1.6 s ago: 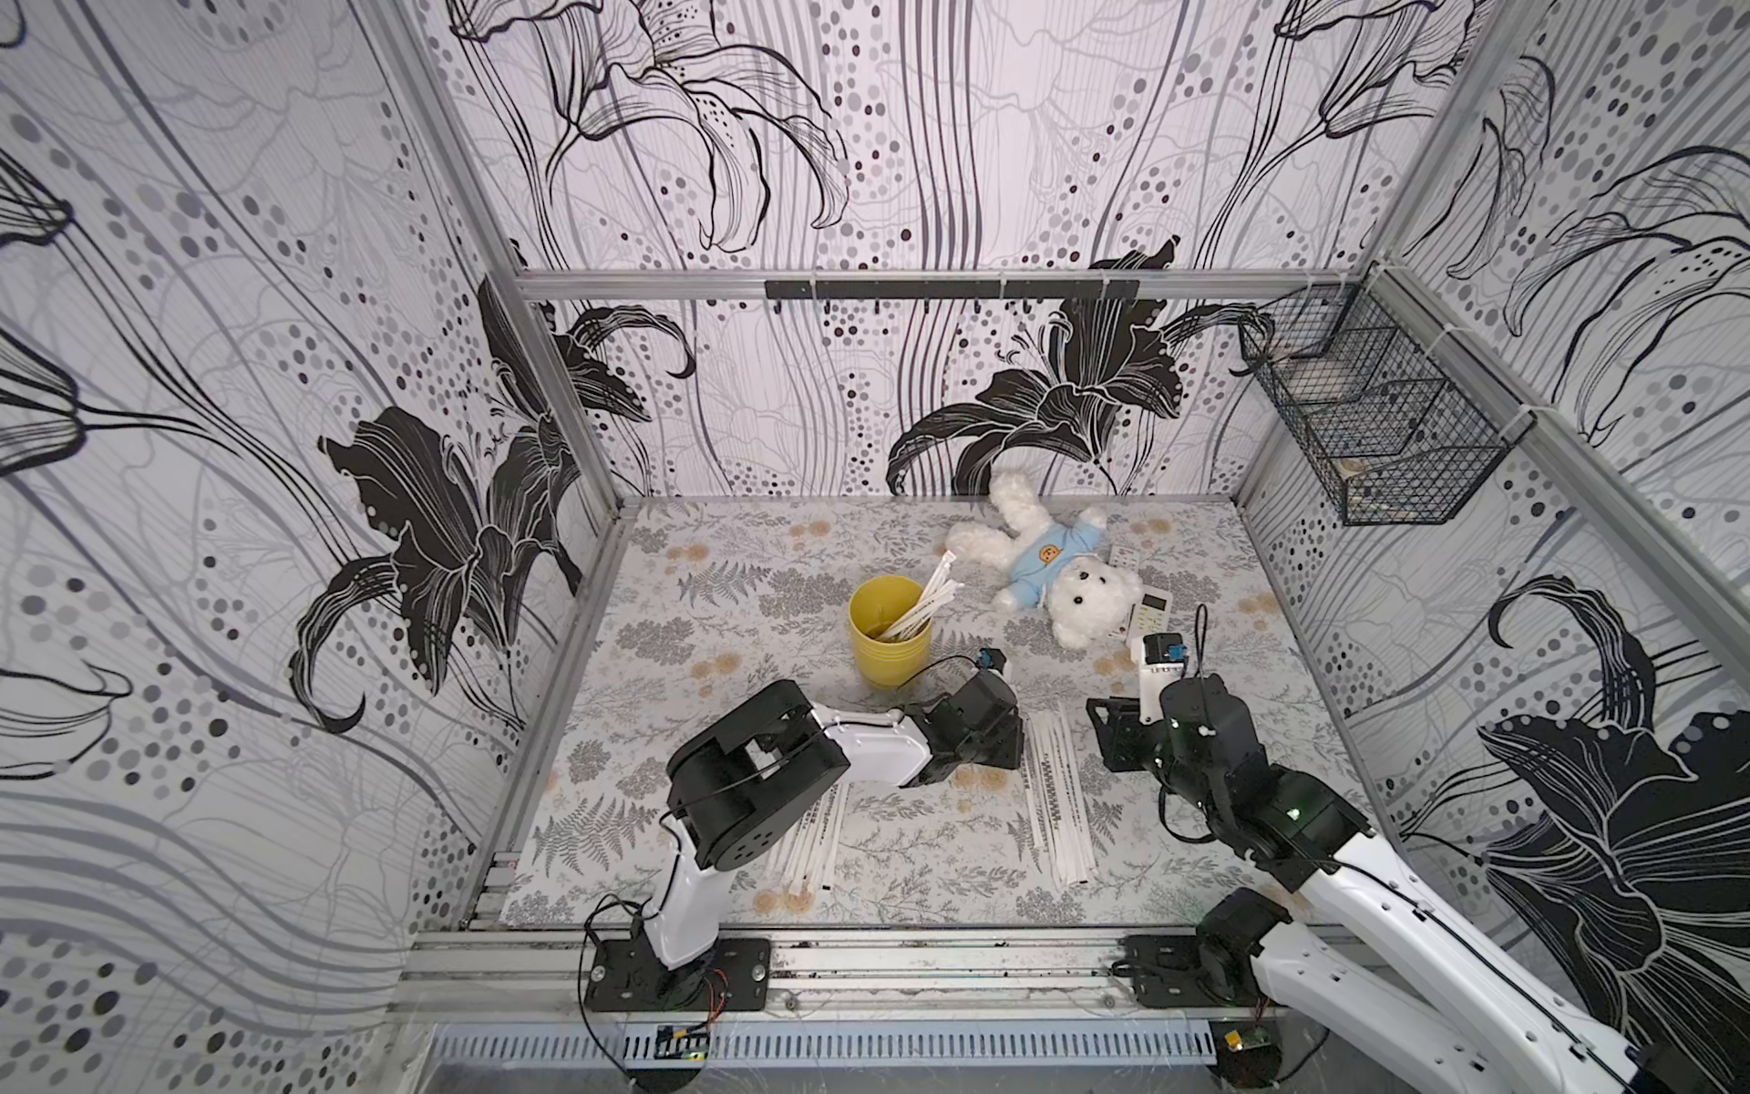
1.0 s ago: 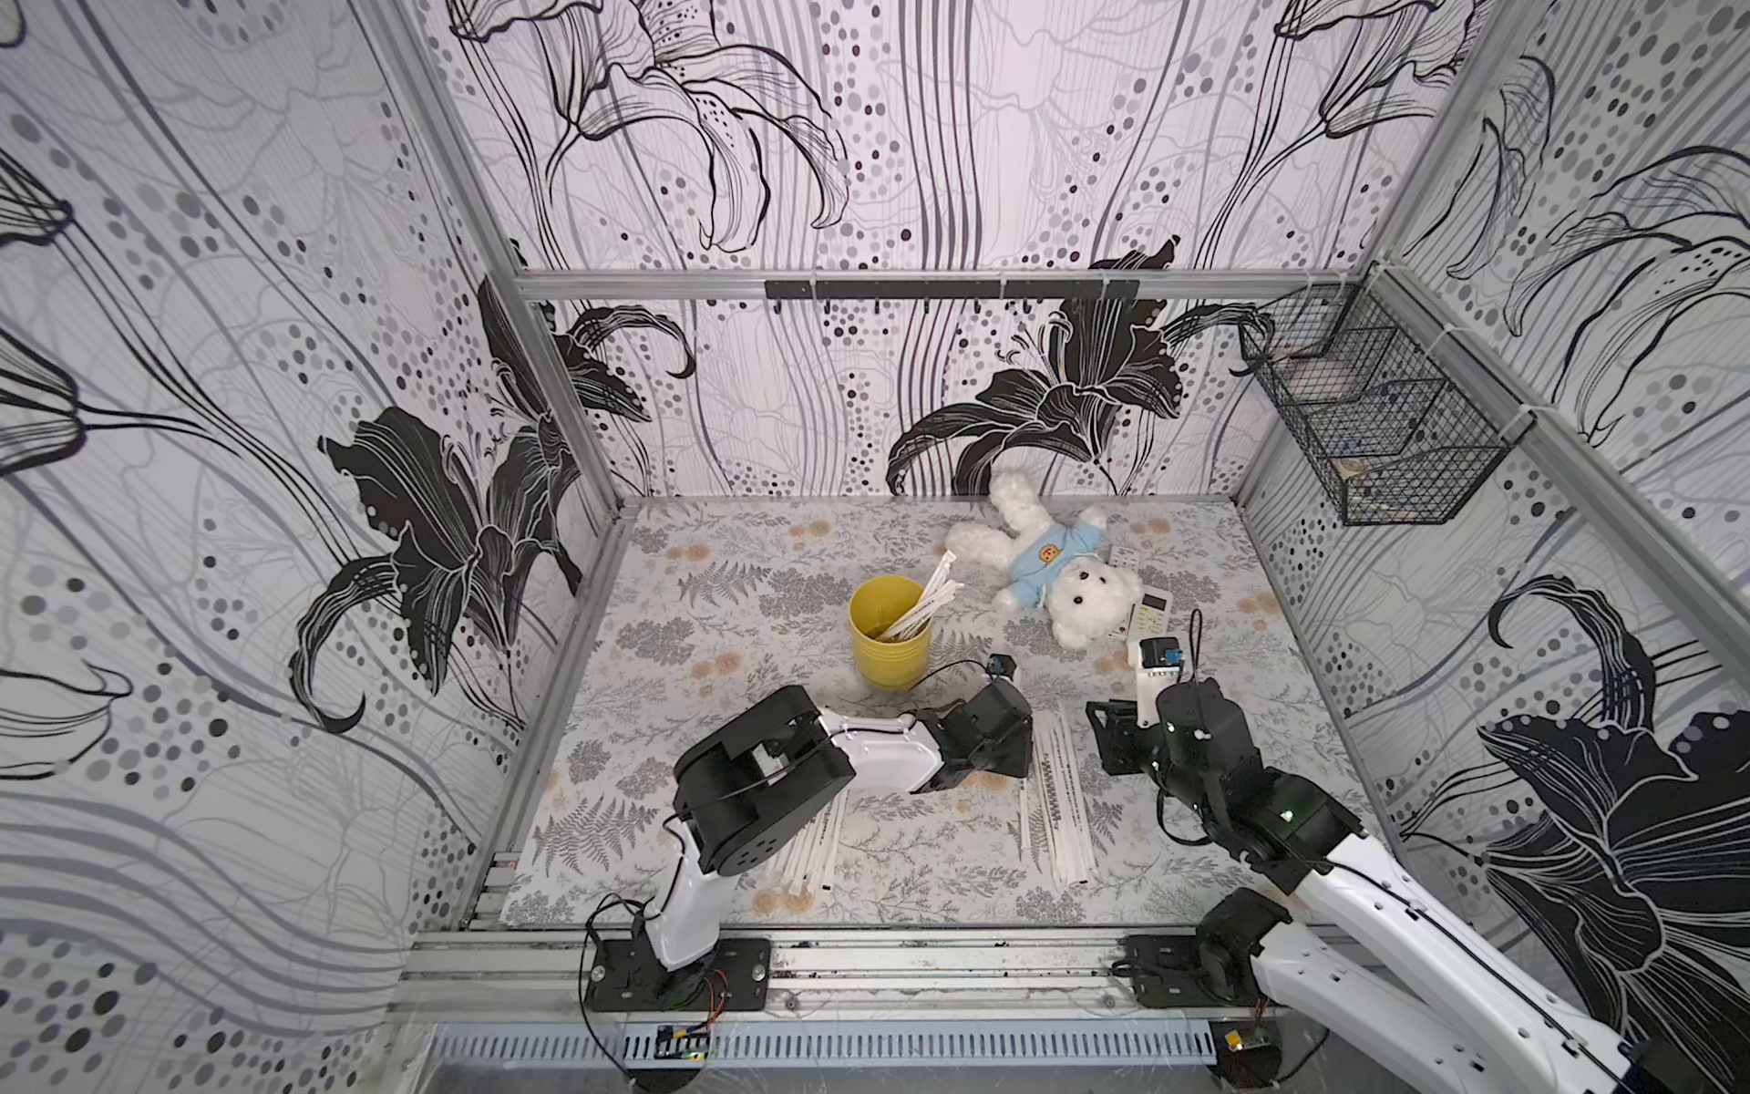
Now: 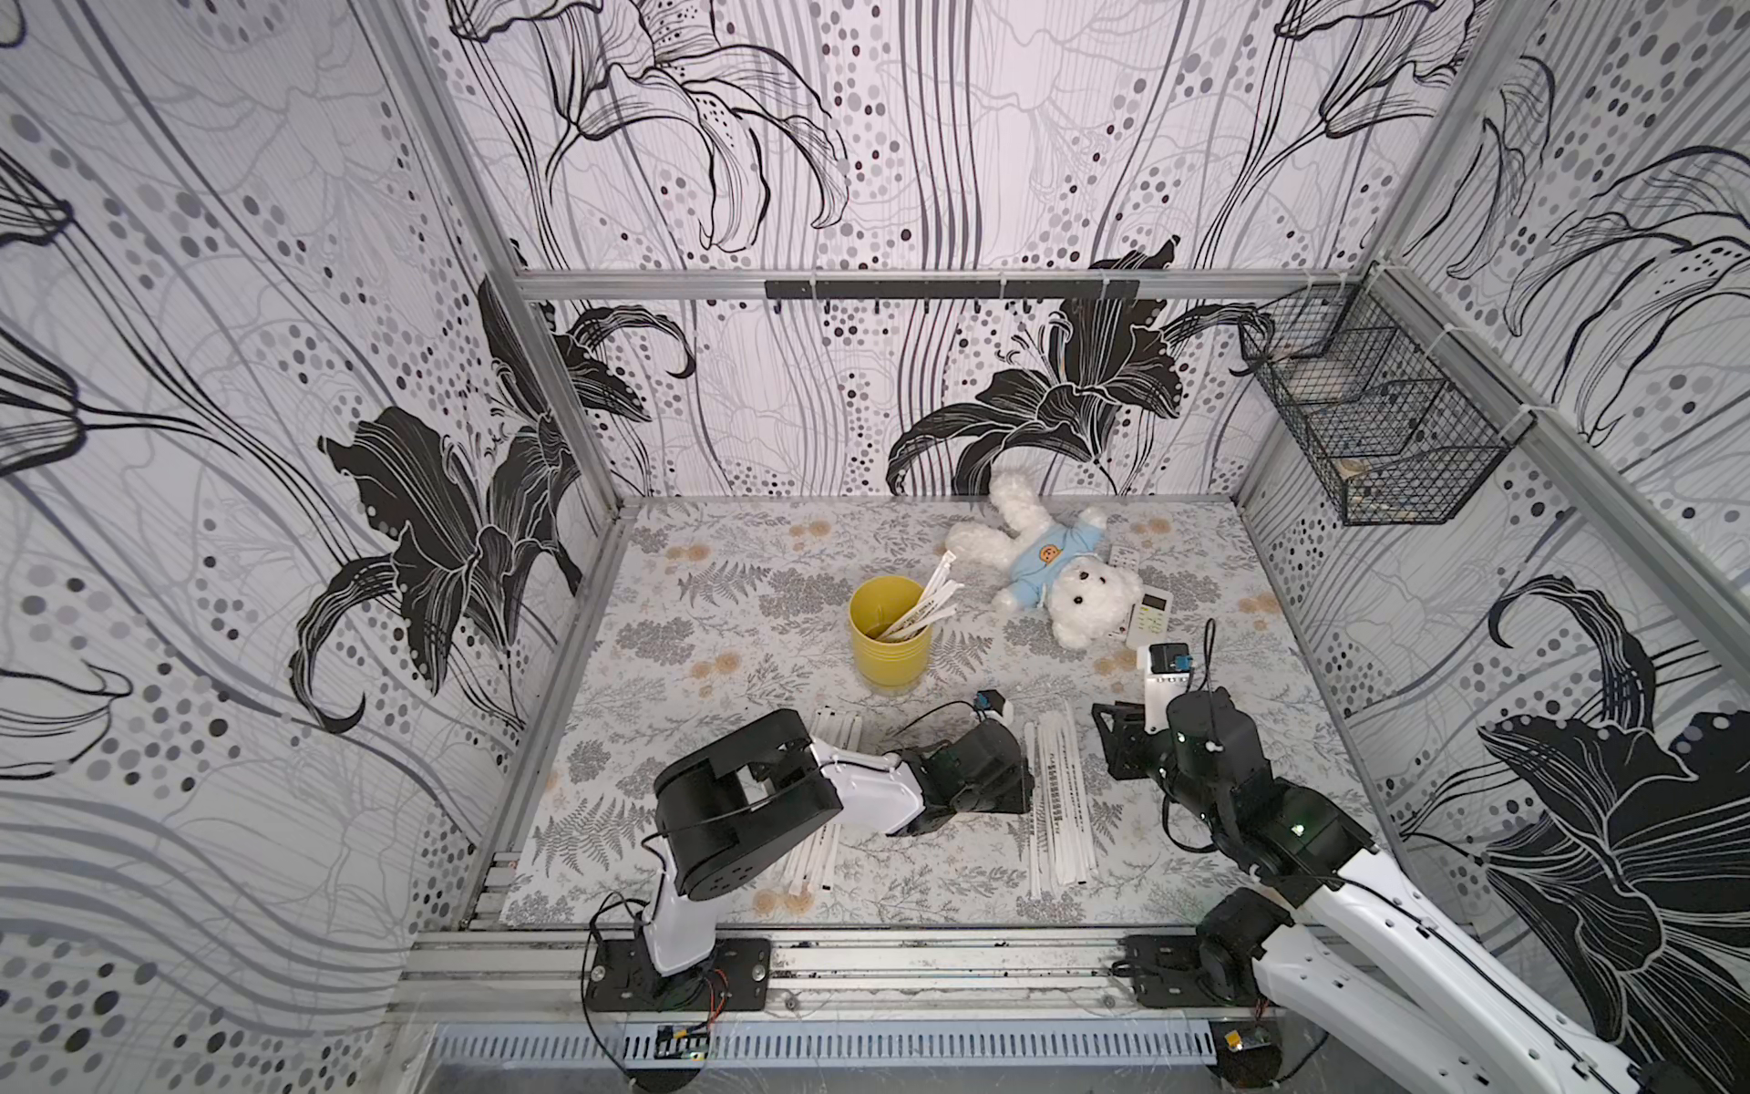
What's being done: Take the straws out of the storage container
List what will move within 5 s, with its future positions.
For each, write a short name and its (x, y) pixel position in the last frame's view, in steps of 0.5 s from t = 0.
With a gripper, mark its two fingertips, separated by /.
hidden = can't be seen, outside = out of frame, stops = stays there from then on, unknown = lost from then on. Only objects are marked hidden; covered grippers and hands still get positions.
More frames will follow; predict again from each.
white paper-wrapped straw: (919, 613) (919, 613) (919, 613) (919, 613) (917, 615) (917, 606) (918, 591) (913, 586) (875, 676) (829, 758) (809, 787)
robot's left gripper: (1023, 778)/(1028, 778) (1030, 778)/(1035, 777) (1027, 748)/(1032, 747) (886, 630)/(894, 630) (843, 641)/(854, 641) (843, 647)/(854, 647) (841, 644)/(851, 645) (833, 641)/(844, 642) (815, 674)/(826, 674) (771, 687)/(783, 687) (777, 693)/(788, 694)
robot's right gripper: (1091, 703)/(1112, 701) (1091, 705)/(1112, 703) (1080, 703)/(1105, 700) (989, 624)/(1015, 616) (937, 608)/(964, 602) (937, 600)/(948, 598) (947, 598)/(947, 598) (942, 558)/(942, 558) (892, 643)/(892, 643) (844, 703)/(844, 703) (815, 724)/(816, 724)

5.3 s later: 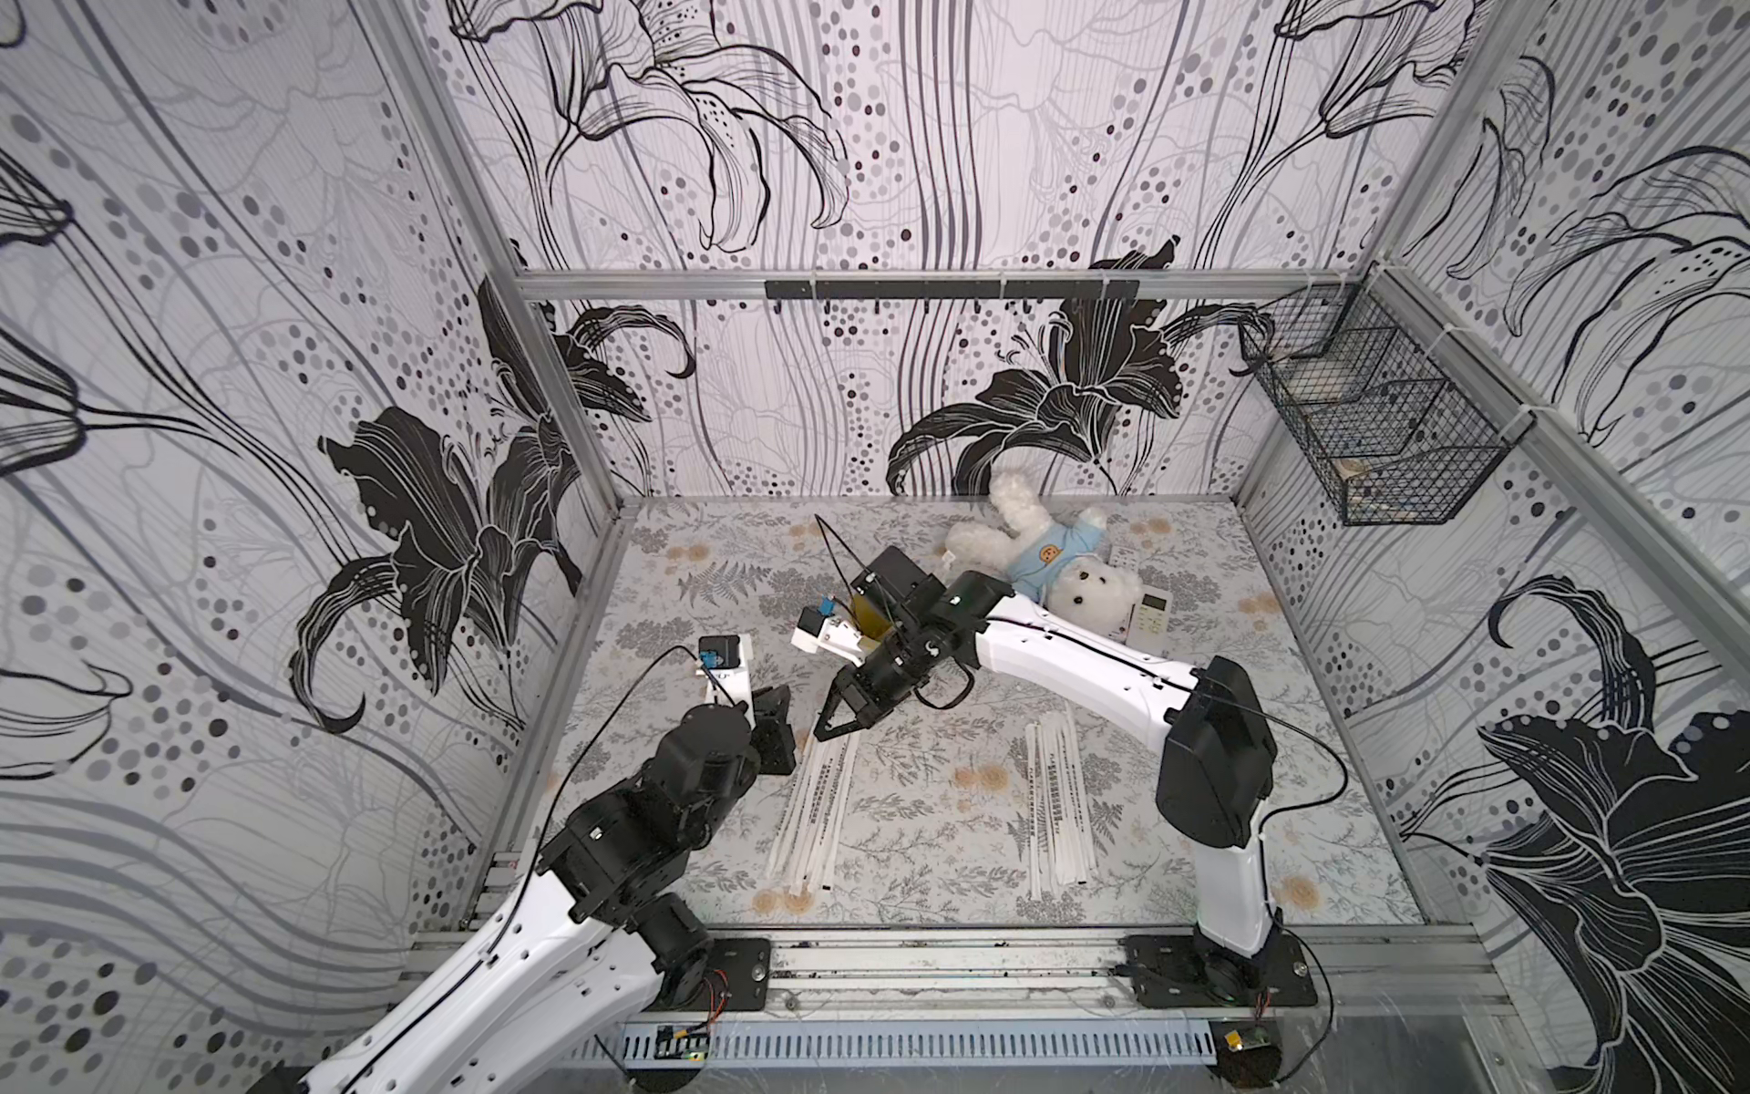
robot's left gripper: (776, 693)/(788, 693) (776, 694)/(787, 694) (776, 694)/(788, 694) (777, 694)/(789, 695) (779, 690)/(791, 691) (856, 665)/(875, 671) (912, 611)/(928, 624) (929, 594)/(941, 607) (935, 593)/(937, 596) (930, 582)/(930, 582) (920, 550)/(920, 550)
robot's right gripper: (815, 733)/(816, 733) (814, 728)/(825, 719) (814, 730)/(836, 714) (811, 723)/(838, 703) (825, 697)/(852, 675) (941, 621)/(965, 606) (982, 610)/(1008, 595) stops

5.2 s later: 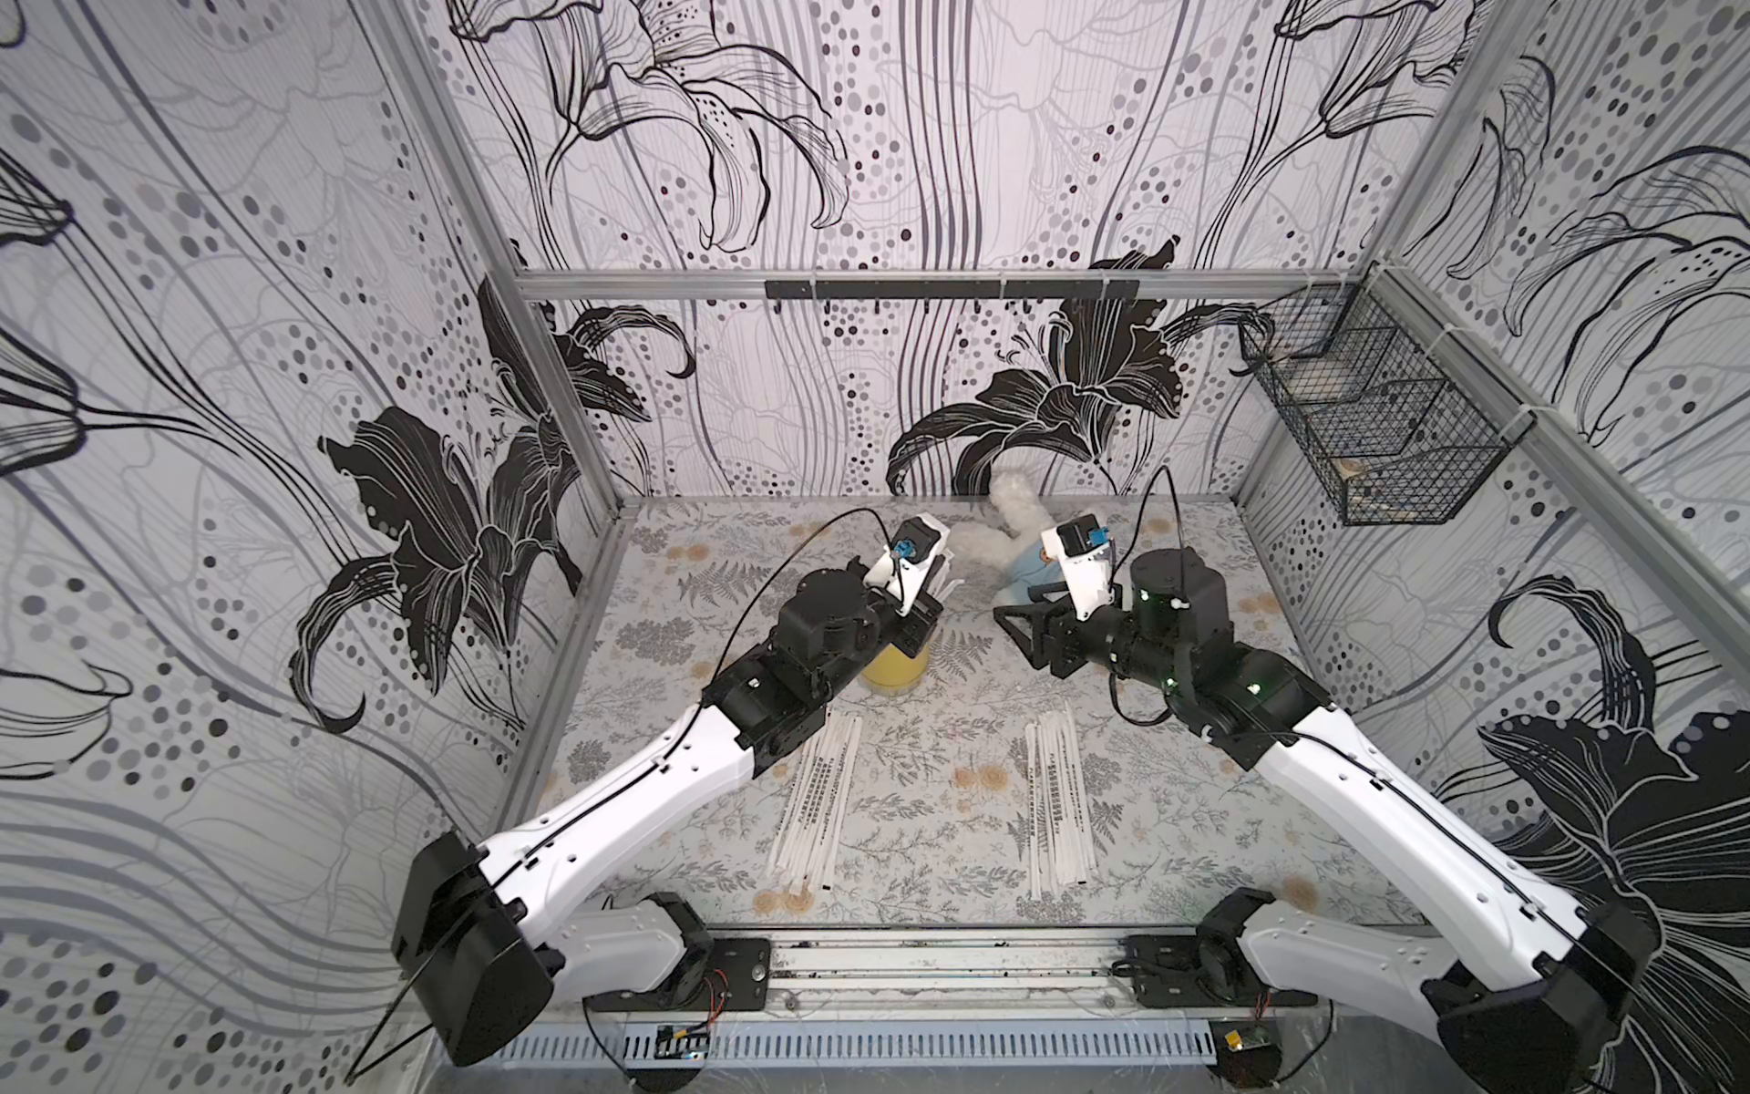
white paper-wrapped straw: hidden hidden (1050, 758) (1061, 812) (1055, 796) stops
robot's left gripper: (935, 558)/(935, 558) (962, 582)/(962, 582) (1039, 684)/(1039, 684) (1066, 736)/(1066, 736) (1058, 706)/(1058, 706) (1051, 709)/(1062, 708) (1049, 693)/(1061, 693) (1013, 642)/(1027, 648) (915, 641)/(933, 649) (895, 655)/(914, 664) (890, 648)/(913, 658)
robot's right gripper: (995, 612)/(1027, 590) (1021, 648)/(1051, 631) (1043, 712)/(1076, 704) (1070, 729)/(1105, 723) (1072, 729)/(1107, 723) (1078, 726)/(1113, 720) (1075, 724)/(1110, 718) (1049, 674)/(1081, 665) (997, 630)/(1024, 622) (940, 596)/(965, 589) (929, 585)/(947, 581)

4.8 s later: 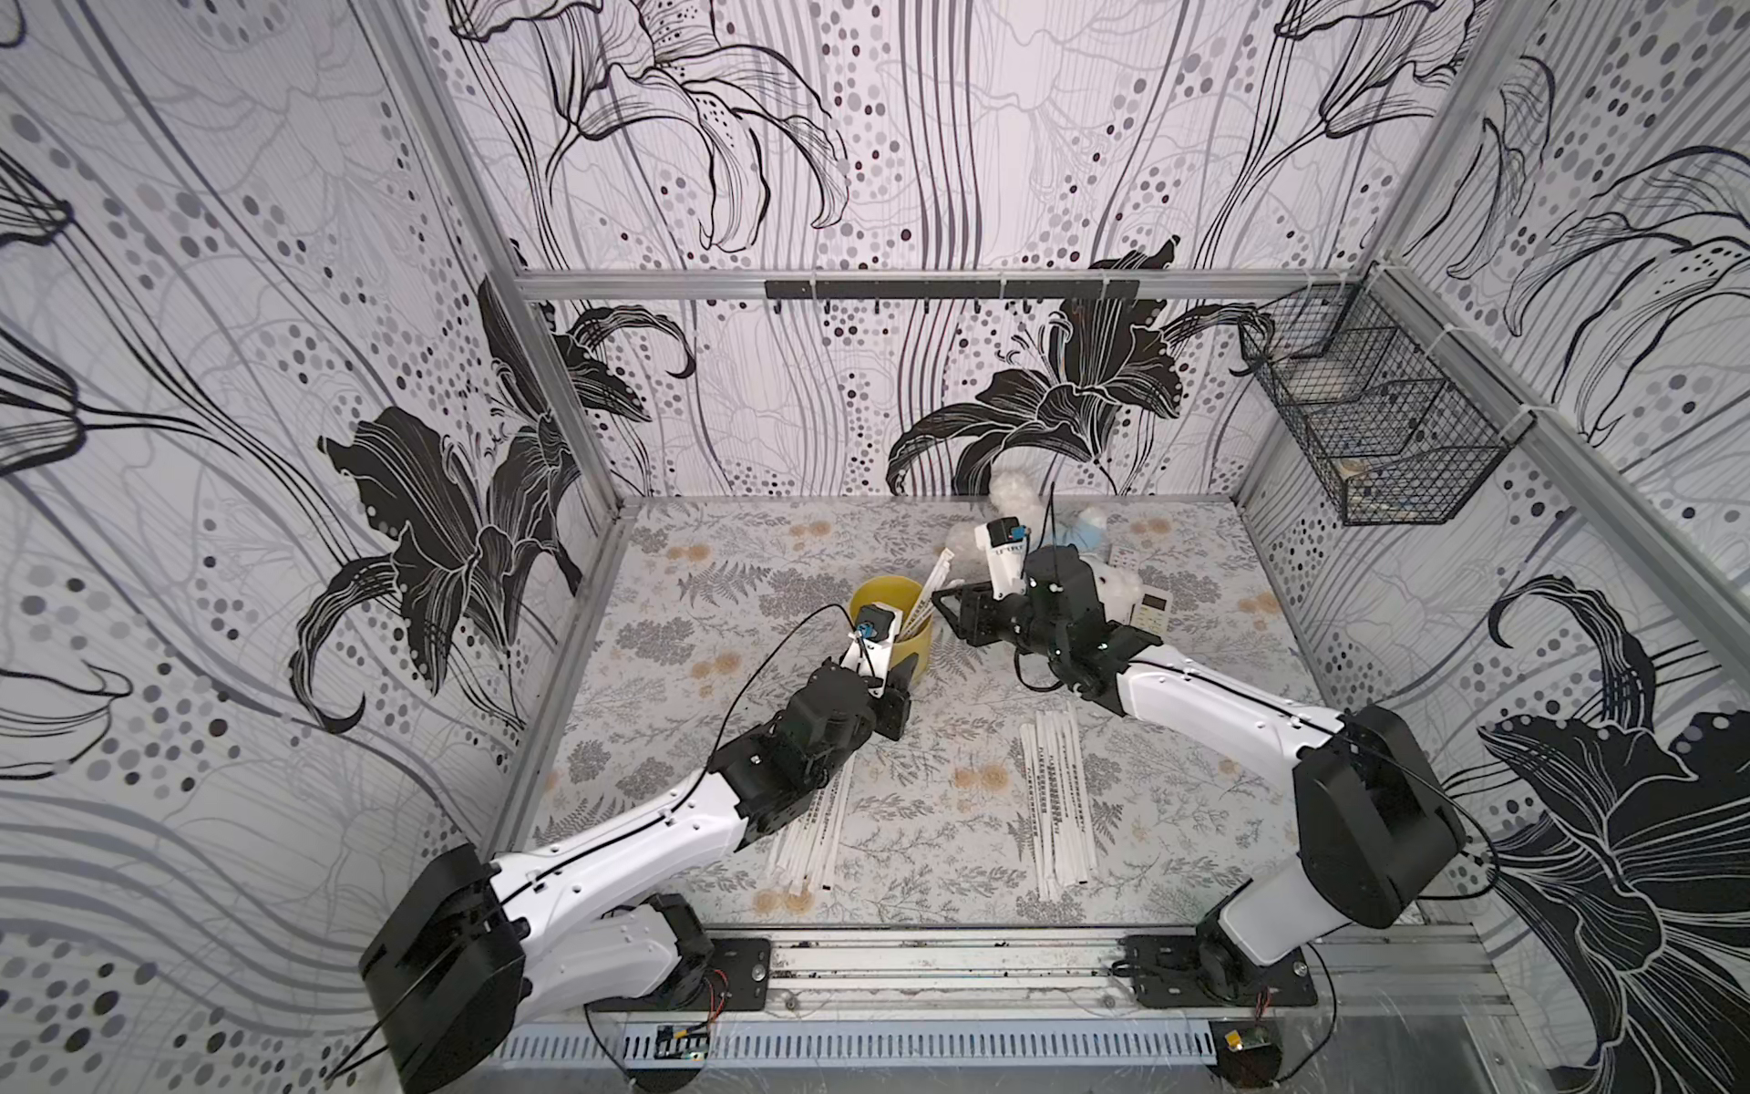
white paper-wrapped straw: (922, 610) (922, 614) (921, 615) (917, 613) (910, 609) (905, 633) (870, 701) (829, 769) (819, 785) stops
robot's left gripper: (891, 649)/(914, 659) (890, 648)/(913, 658) (890, 648)/(913, 658) (889, 645)/(911, 654) (881, 639)/(905, 649) (865, 638)/(888, 646) (831, 680)/(853, 684) (804, 717)/(825, 719) stops
robot's right gripper: (932, 589)/(953, 583) (934, 584)/(942, 582) (943, 589)/(944, 588) (948, 581)/(949, 581) (951, 567)/(952, 567) (958, 569)/(959, 568) (902, 643)/(902, 643) (835, 708)/(836, 708) (828, 711)/(831, 709) stops

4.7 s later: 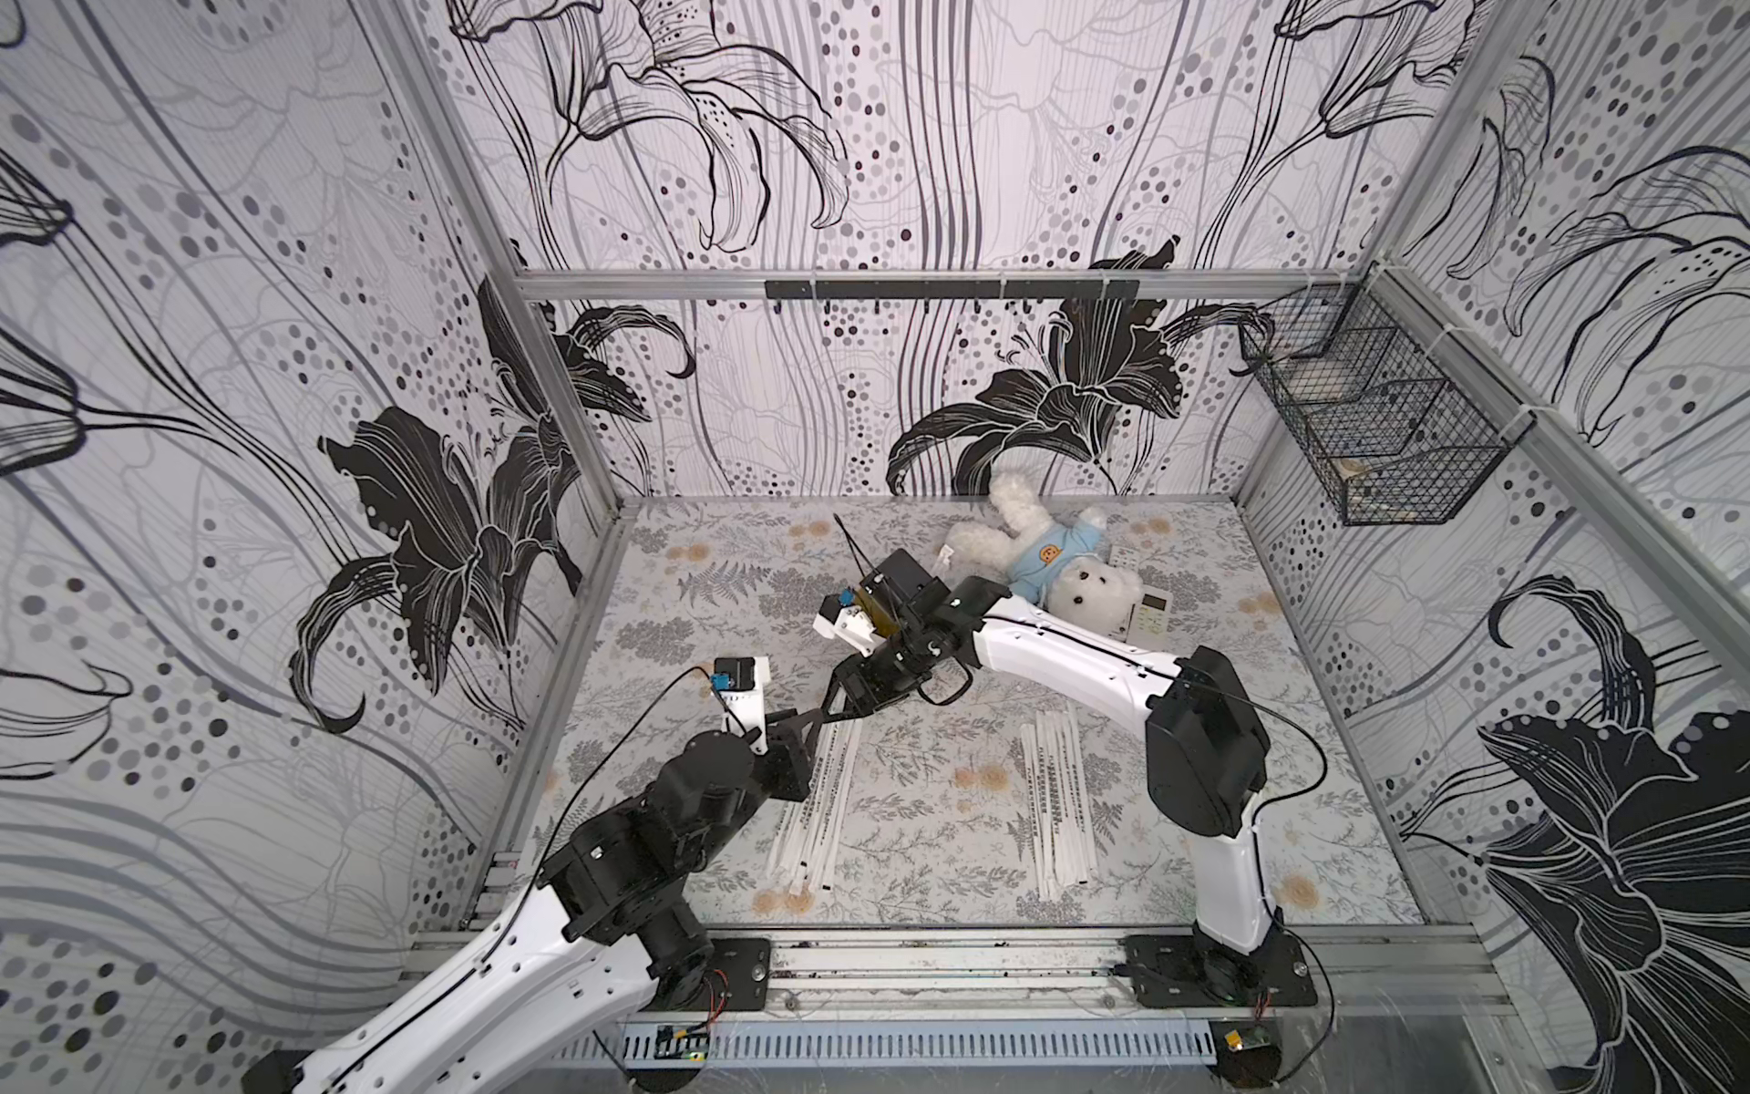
white paper-wrapped straw: (924, 599) (924, 599) (924, 599) hidden hidden (930, 596) (930, 589) (930, 576) (930, 563) (974, 632) (1019, 700)
robot's left gripper: (800, 716)/(821, 718) (795, 713)/(816, 715) (798, 710)/(819, 712) (854, 674)/(876, 682) (931, 608)/(948, 617) (940, 582)/(954, 588) (933, 576)/(943, 580) (935, 577)/(935, 577) (934, 543)/(934, 543) (957, 548)/(957, 548) (997, 619)/(997, 619)
robot's right gripper: (819, 713)/(838, 703) (820, 720)/(842, 708) (822, 714)/(846, 700) (909, 615)/(936, 598) (988, 606)/(1018, 592) (991, 598)/(1021, 585) (991, 600)/(1021, 586) (990, 601)/(1020, 587) (995, 596)/(1026, 581) (1017, 600)/(1049, 584) (1043, 636)/(1075, 624)

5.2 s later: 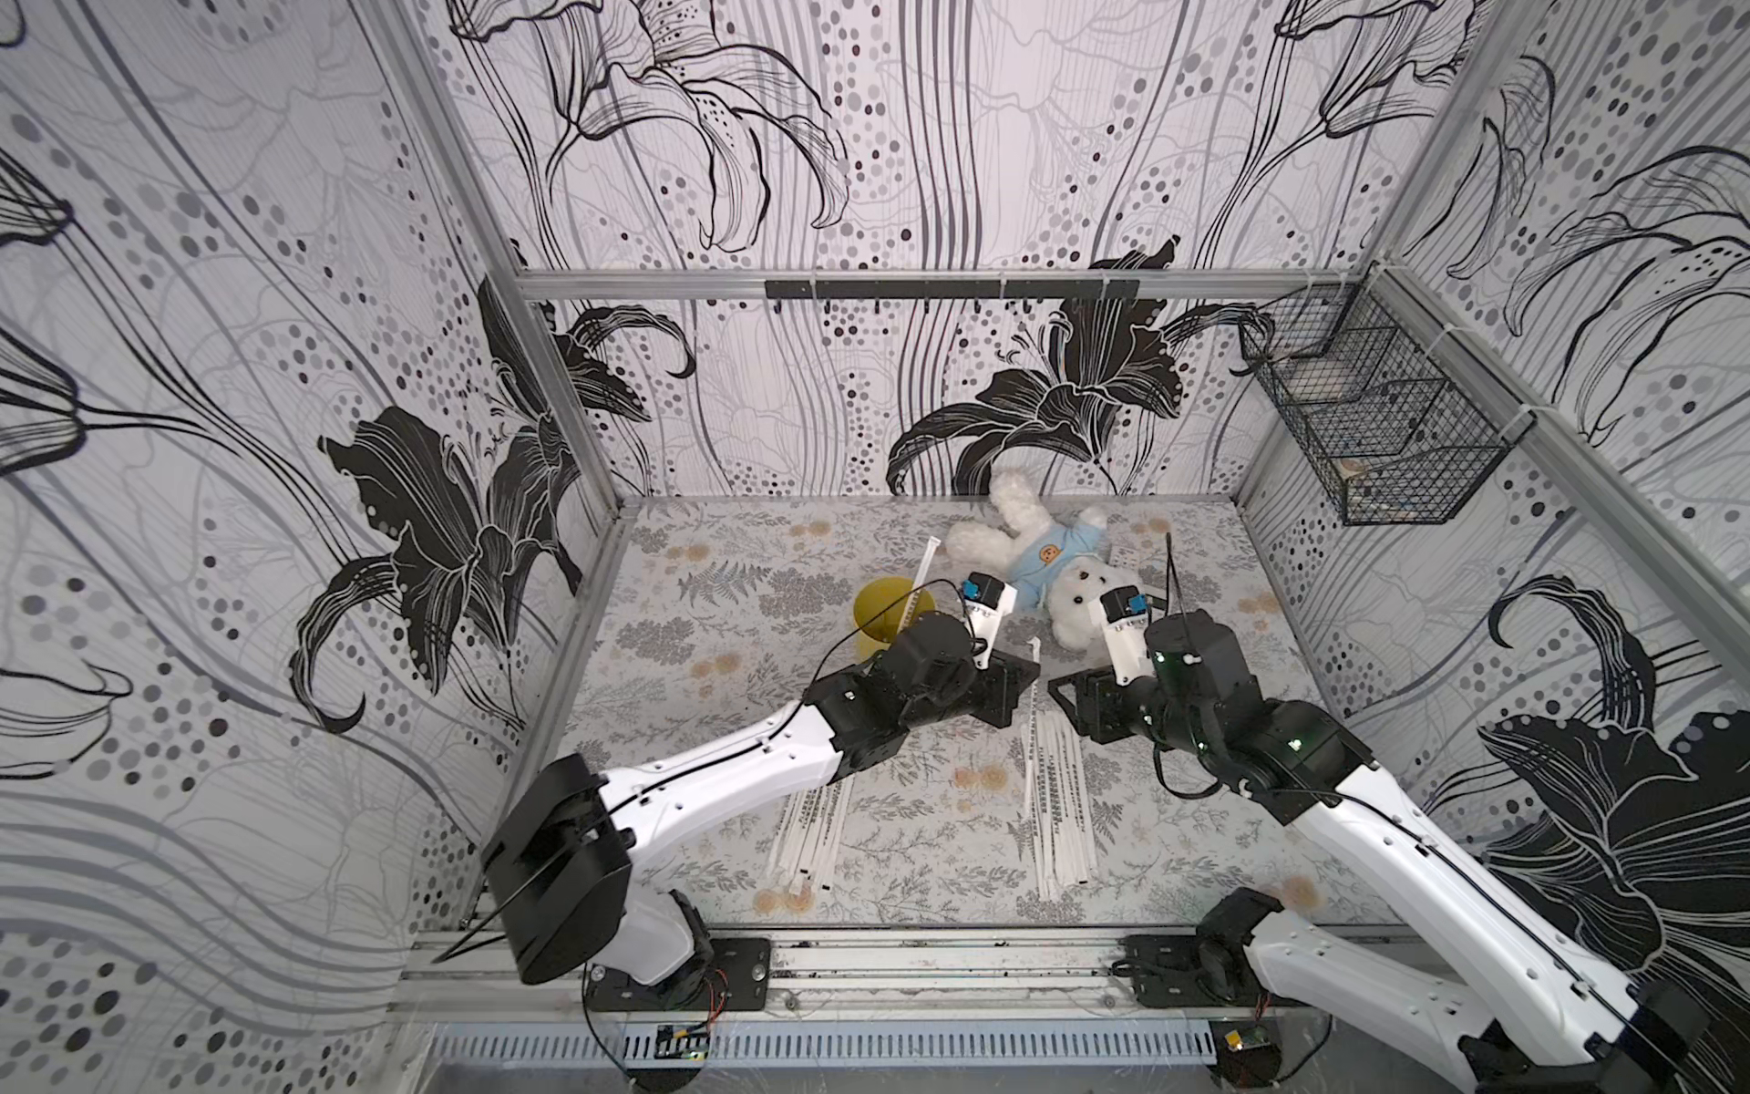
white paper-wrapped straw: (1036, 728) (1046, 774) (1051, 795) stops
white paper-wrapped straw: (913, 593) (913, 593) (913, 593) (913, 593) (913, 593) (913, 593) (913, 593) (912, 592) (903, 582) (884, 600) (867, 678)
robot's left gripper: (1033, 666)/(1033, 666) (1069, 716)/(1069, 716) (1071, 720)/(1071, 720) (1057, 711)/(1070, 710) (1034, 659)/(1048, 662) (903, 647)/(932, 656) (859, 663)/(892, 671) (849, 655)/(883, 664) (846, 654)/(880, 662) (838, 661)/(870, 668) (815, 693)/(844, 697)
robot's right gripper: (1047, 680)/(1080, 670) (1086, 696)/(1120, 688) (1104, 694)/(1138, 689) (1104, 696)/(1138, 690) (1069, 682)/(1104, 675) (980, 610)/(1013, 603) (908, 551)/(938, 547) (912, 549)/(920, 547) (913, 531)/(914, 531) (894, 515)/(894, 514) (879, 616)/(879, 615)

